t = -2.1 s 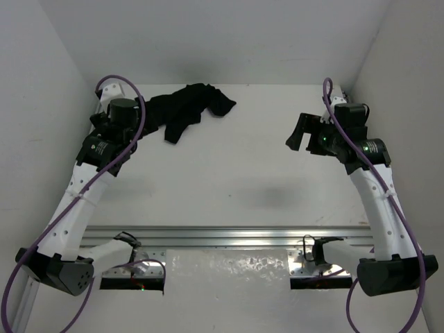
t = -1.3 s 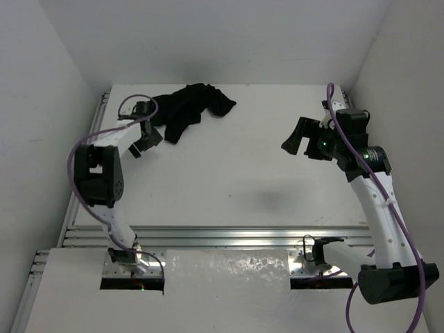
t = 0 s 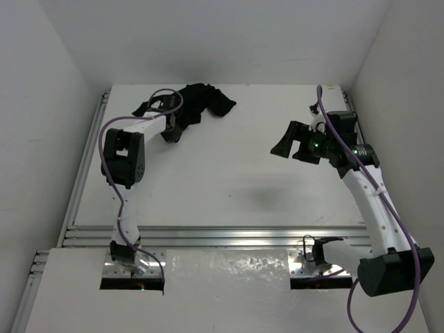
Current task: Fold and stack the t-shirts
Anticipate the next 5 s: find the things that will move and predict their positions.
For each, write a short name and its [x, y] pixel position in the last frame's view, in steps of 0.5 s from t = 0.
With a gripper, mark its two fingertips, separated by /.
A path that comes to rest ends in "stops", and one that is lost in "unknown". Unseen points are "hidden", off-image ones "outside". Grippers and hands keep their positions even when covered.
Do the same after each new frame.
black t-shirt: [185, 108] [195, 119] [184, 172] [184, 195] [189, 190] [200, 183] [202, 179] stops
robot's left gripper: [175, 139]/[175, 139] [155, 114]/[155, 114] [140, 152]/[140, 152] [137, 147]/[137, 147] [122, 140]/[122, 140] [157, 98]/[157, 98] [131, 104]/[153, 94] [127, 196]/[143, 181] [138, 205]/[146, 197] [142, 200]/[142, 200] [135, 197]/[135, 197]
robot's right gripper: [272, 151]/[291, 155] [261, 148]/[280, 153] [237, 170]/[256, 174] [243, 202]/[243, 202] [257, 201]/[257, 201] [250, 218]/[250, 218] [234, 171]/[247, 181] [265, 190]/[283, 198] [266, 194]/[283, 200] [268, 193]/[286, 198] [281, 220]/[296, 223]

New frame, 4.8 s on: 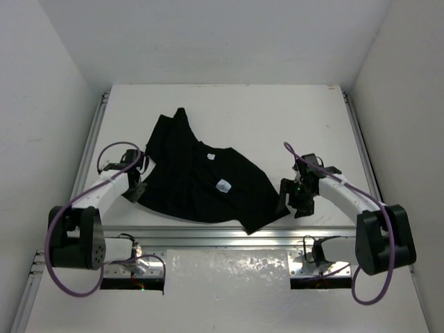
black t-shirt: [202, 180] [202, 180] [202, 180] [202, 180] [202, 180] [202, 180] [189, 129] [216, 116] [230, 151] [223, 182] [214, 161]
robot's left gripper: [136, 199]/[136, 199] [136, 195]/[136, 195] [137, 193]/[137, 193] [137, 190]/[137, 190] [137, 189]/[137, 189] [137, 189]/[137, 189] [115, 70]/[115, 70] [60, 34]/[60, 34] [95, 49]/[95, 49] [148, 107]/[148, 107] [144, 88]/[144, 88]
robot's right gripper: [277, 212]/[293, 216] [282, 220]/[296, 223] [273, 205]/[290, 209] [275, 202]/[288, 206] [281, 207]/[290, 209] [281, 214]/[281, 214] [283, 107]/[283, 107] [385, 67]/[385, 67] [398, 70]/[398, 70] [302, 96]/[302, 96] [282, 87]/[282, 87]

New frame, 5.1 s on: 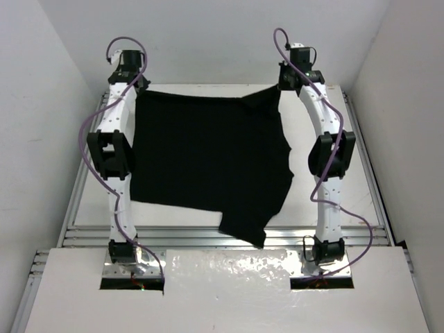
robot's left gripper: [141, 87]/[141, 87] [140, 98]/[140, 98] [136, 101]/[136, 101] [137, 128]/[137, 128] [125, 141]/[141, 127] [132, 123]/[147, 114] [137, 126]/[144, 122] [133, 127]/[139, 123] [124, 128]/[131, 122] [107, 156]/[125, 141] [125, 188]/[137, 176]
robot's right gripper: [281, 83]/[281, 83] [273, 81]/[273, 81] [276, 113]/[276, 113] [277, 147]/[277, 147] [269, 141]/[286, 157] [268, 135]/[282, 141] [265, 133]/[277, 137] [270, 130]/[270, 130] [279, 127]/[281, 128] [279, 111]/[299, 119] [268, 171]/[289, 175]

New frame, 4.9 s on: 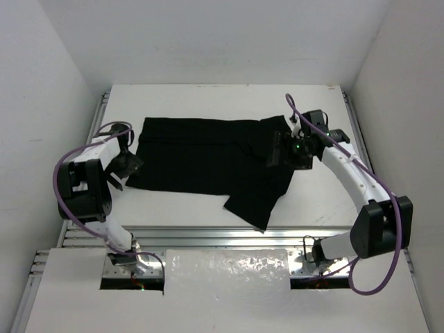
black t-shirt: [216, 160] [215, 162] [215, 163] [215, 164] [215, 164] [215, 162] [216, 158] [216, 153] [215, 148] [215, 147] [214, 145]
robot's left gripper: [122, 189]/[137, 176] [133, 182]/[134, 181] [135, 189]/[135, 189] [135, 189]/[135, 189] [136, 189]/[136, 189] [136, 187]/[136, 187] [133, 174]/[133, 174] [135, 169]/[135, 169] [138, 160]/[138, 160] [138, 156]/[138, 156] [132, 157]/[132, 157]
robot's right gripper: [268, 164]/[289, 168] [264, 182]/[283, 184] [263, 225]/[277, 226] [258, 225]/[267, 227] [263, 228]/[263, 228] [265, 216]/[265, 216] [264, 186]/[264, 186] [268, 153]/[268, 153] [268, 134]/[268, 134] [270, 131]/[270, 131] [278, 130]/[278, 130]

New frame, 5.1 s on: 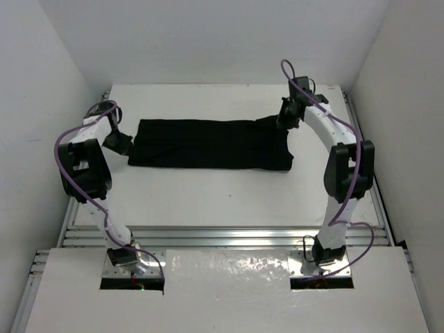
robot's left gripper: [132, 155]/[132, 155] [137, 138]/[137, 138] [135, 150]/[137, 148] [112, 124]/[126, 107] [150, 152]/[150, 152] [155, 146]/[155, 146] [148, 130]/[148, 130] [127, 119]/[127, 119] [144, 135]/[144, 135] [148, 159]/[148, 159] [172, 182]/[172, 182]
robot's right gripper: [278, 126]/[278, 126] [276, 125]/[276, 125] [275, 124]/[275, 124] [266, 106]/[278, 109] [250, 147]/[250, 147] [249, 154]/[249, 154] [249, 158]/[249, 158] [251, 149]/[251, 149] [258, 152]/[260, 153] [264, 144]/[271, 147] [249, 117]/[256, 120]

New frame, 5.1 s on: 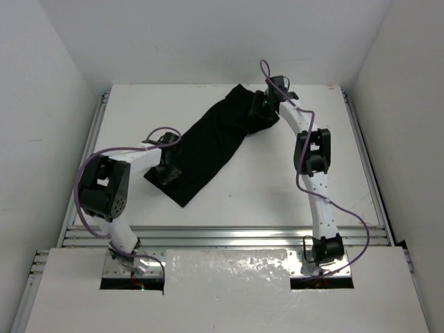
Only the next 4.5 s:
black t-shirt: [211, 143] [223, 154] [237, 158] [238, 163] stops
robot's left gripper: [173, 186]/[173, 186] [199, 206]/[199, 206] [239, 216]/[239, 216] [240, 223]/[246, 222] [198, 185]/[215, 178] [186, 222]/[198, 218] [198, 223]/[207, 220] [199, 234]/[199, 234] [194, 227]/[204, 224] [203, 223]/[210, 220]
robot's right gripper: [248, 114]/[258, 117] [255, 99]/[272, 104] [260, 152]/[277, 158] [263, 166]/[273, 170] [263, 173]/[277, 178] [259, 222]/[272, 228] [254, 226]/[263, 231] [253, 227]/[253, 227] [256, 226]/[256, 226] [257, 228]/[257, 228]

